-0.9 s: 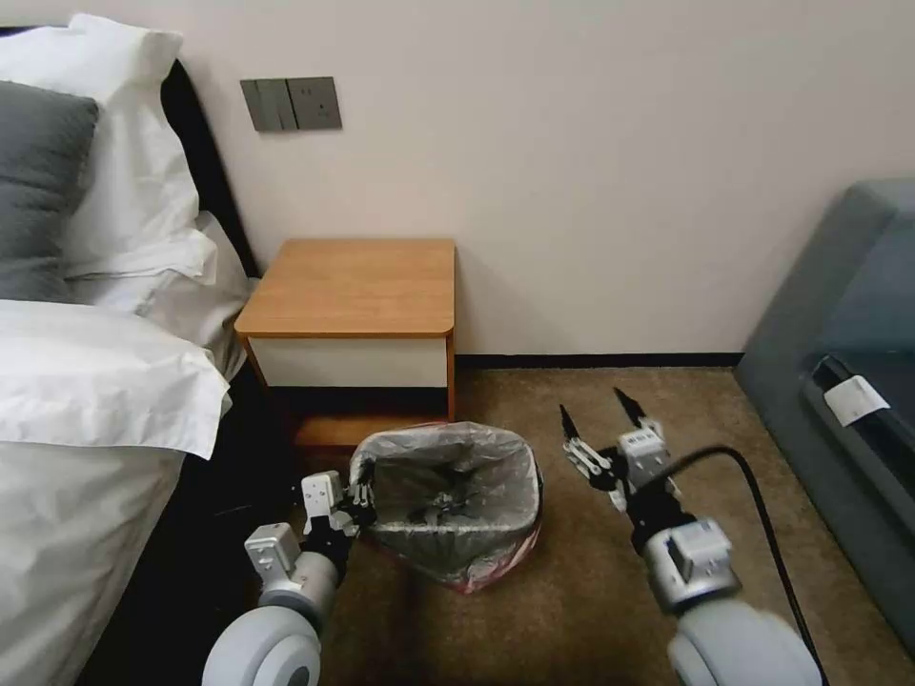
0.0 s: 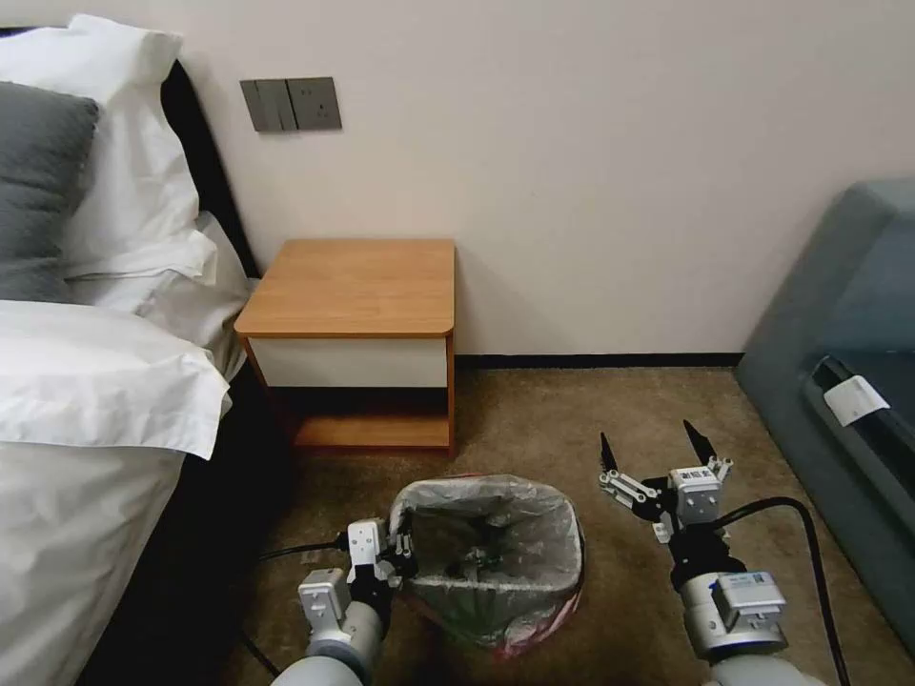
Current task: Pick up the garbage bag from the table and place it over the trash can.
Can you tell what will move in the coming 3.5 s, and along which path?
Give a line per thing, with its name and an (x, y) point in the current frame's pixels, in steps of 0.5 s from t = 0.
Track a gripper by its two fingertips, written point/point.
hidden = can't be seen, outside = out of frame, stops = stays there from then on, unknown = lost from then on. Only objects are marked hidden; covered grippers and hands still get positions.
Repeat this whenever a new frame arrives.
trash can lined with garbage bag: (488, 562) (489, 576) (489, 580) (488, 578) (485, 553) stops
robot's left gripper: (406, 515)/(409, 514) (408, 528)/(412, 527) (409, 534)/(412, 534) (399, 535)/(418, 533) (377, 529)/(431, 525) (358, 505)/(419, 501) (253, 436)/(325, 430) (175, 428)/(268, 428)
robot's right gripper: (686, 426)/(605, 437) (684, 427)/(602, 437) (680, 429)/(600, 439) (680, 430)/(600, 439) (678, 430)/(598, 439) (678, 431)/(598, 440) (688, 441)/(606, 444) (716, 454)/(628, 455)

